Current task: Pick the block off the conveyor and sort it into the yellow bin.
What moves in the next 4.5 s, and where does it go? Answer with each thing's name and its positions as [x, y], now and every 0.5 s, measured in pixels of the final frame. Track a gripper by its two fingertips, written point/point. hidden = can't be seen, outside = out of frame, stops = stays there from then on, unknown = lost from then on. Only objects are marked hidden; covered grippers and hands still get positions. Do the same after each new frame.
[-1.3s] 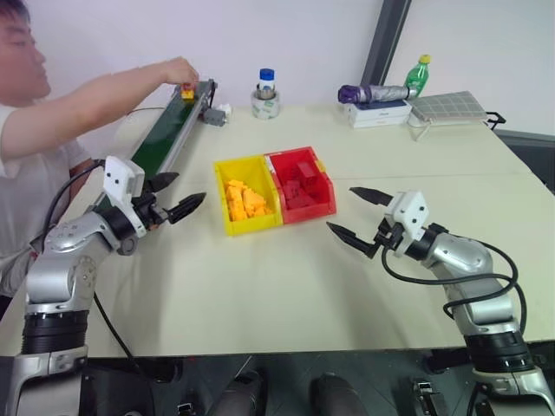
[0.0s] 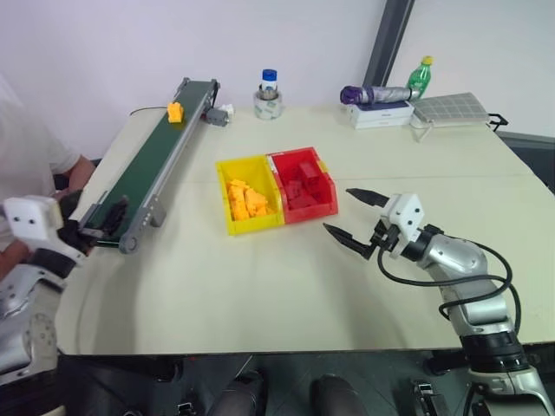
yellow toy block: [175, 113] [166, 123] [158, 135] [153, 146] [147, 159] [136, 172] [151, 170] [192, 176] [234, 182] [250, 185]
left gripper: [83, 190]/[127, 199] [63, 200]/[106, 202] [72, 195]/[114, 198] [70, 189]/[112, 190] [105, 158]/[141, 166] [122, 169]/[155, 176] [136, 167]/[160, 169] [172, 161]/[198, 166] [207, 155]/[236, 164] [215, 155]/[245, 172]
right gripper: [345, 190]/[323, 223] [341, 191]/[319, 225] [338, 190]/[316, 224] [331, 192]/[310, 227] [333, 188]/[310, 222] [335, 188]/[311, 220] [336, 188]/[312, 221] [336, 189]/[312, 222] stops

